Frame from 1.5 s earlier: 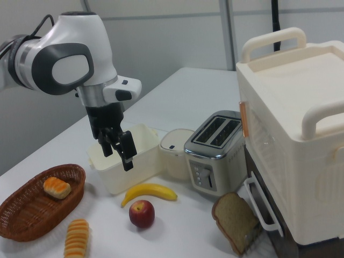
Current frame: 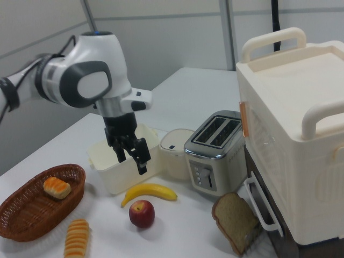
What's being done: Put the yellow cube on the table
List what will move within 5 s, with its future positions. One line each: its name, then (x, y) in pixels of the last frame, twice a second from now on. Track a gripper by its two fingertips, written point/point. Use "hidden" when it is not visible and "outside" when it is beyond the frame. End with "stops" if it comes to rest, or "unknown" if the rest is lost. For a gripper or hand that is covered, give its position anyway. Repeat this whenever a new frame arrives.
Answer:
yellow cube: hidden hidden hidden hidden hidden hidden hidden hidden hidden (129, 240) (153, 248)
gripper: (143, 173)/(124, 162) (146, 179)/(126, 171) (126, 194)/(101, 191) (146, 186)/(120, 181) (179, 237)/(148, 224) outside outside outside (142, 239)/(124, 234) (133, 233)/(116, 229) (132, 209)/(110, 204)

